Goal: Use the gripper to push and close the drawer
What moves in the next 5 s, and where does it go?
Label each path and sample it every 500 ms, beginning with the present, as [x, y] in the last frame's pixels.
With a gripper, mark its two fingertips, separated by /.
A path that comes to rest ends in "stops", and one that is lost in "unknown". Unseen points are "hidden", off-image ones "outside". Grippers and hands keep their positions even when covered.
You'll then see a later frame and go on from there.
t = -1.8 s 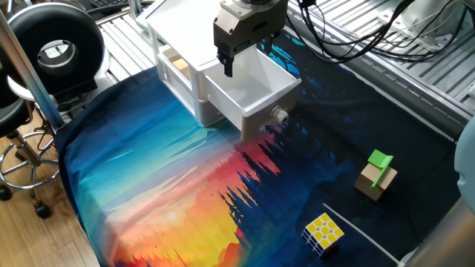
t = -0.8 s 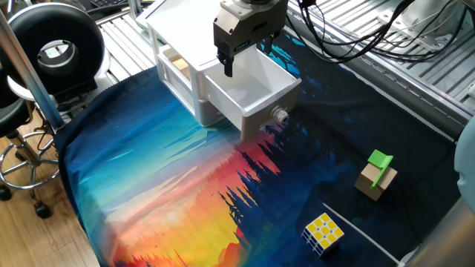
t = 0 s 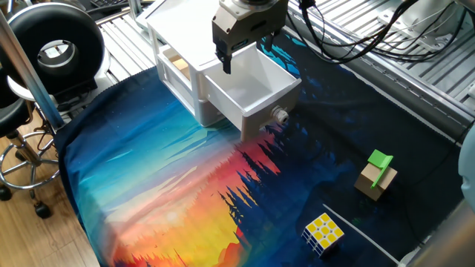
gripper: [229, 69]/[268, 49] [229, 68]/[269, 48] [229, 68]/[269, 48] [225, 69]/[266, 52] [225, 72]/[270, 57] [206, 65]/[241, 46] [211, 57]/[246, 36] [230, 61]/[270, 41] [232, 66]/[272, 46] [235, 68]/[274, 48] [233, 71]/[274, 53]

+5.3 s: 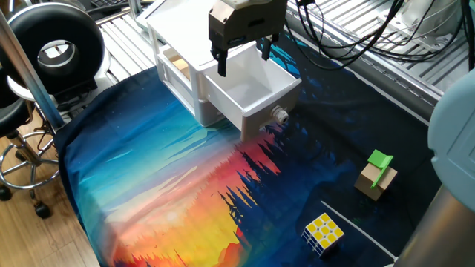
gripper: [224, 73]/[265, 59] [220, 74]/[262, 61] [223, 74]/[265, 60] [228, 74]/[270, 59] [225, 72]/[268, 58] [220, 67]/[262, 53] [220, 66]/[263, 53] [235, 68]/[279, 53] [250, 79]/[294, 63] [259, 97]/[301, 79] [264, 110]/[304, 90]

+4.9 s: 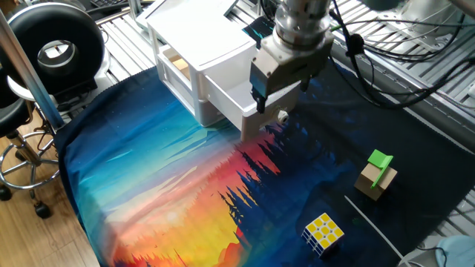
white plastic drawer with white knob: [242, 86] [243, 88] [240, 85] [240, 84] [240, 84] [237, 82] [232, 80] [229, 77] [226, 75] [224, 72] [221, 70]
gripper: [263, 107]/[303, 88] [265, 116]/[303, 94] [262, 117]/[300, 96] [263, 116]/[301, 94] [263, 111]/[300, 90] [259, 107]/[297, 86] [254, 106]/[292, 86] [250, 103]/[288, 83] [248, 100]/[285, 81] [245, 96]/[282, 77] [241, 91]/[278, 72]

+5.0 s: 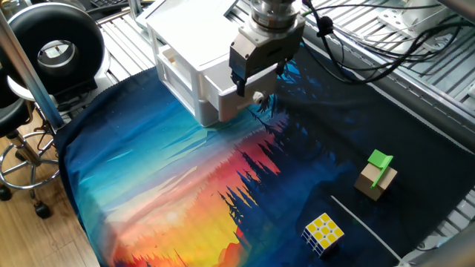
white plastic drawer with white knob: [221, 70] [217, 67] [214, 64] [211, 61] [209, 58] [205, 55] [203, 53] [202, 52] stops
gripper: [242, 92]/[279, 72] [237, 90]/[274, 71] [233, 87]/[269, 68] [229, 83]/[266, 64] [226, 80]/[262, 61] [221, 77]/[258, 59] [217, 76]/[254, 58] [215, 74]/[252, 56] [213, 73]/[250, 55] [212, 73]/[249, 56] [215, 75]/[254, 58]

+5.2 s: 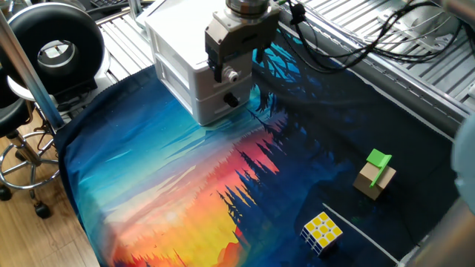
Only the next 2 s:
gripper: [219, 78]/[258, 61] [234, 84]/[273, 66] [249, 95]/[286, 76] [257, 104]/[293, 84] [261, 107]/[296, 87]

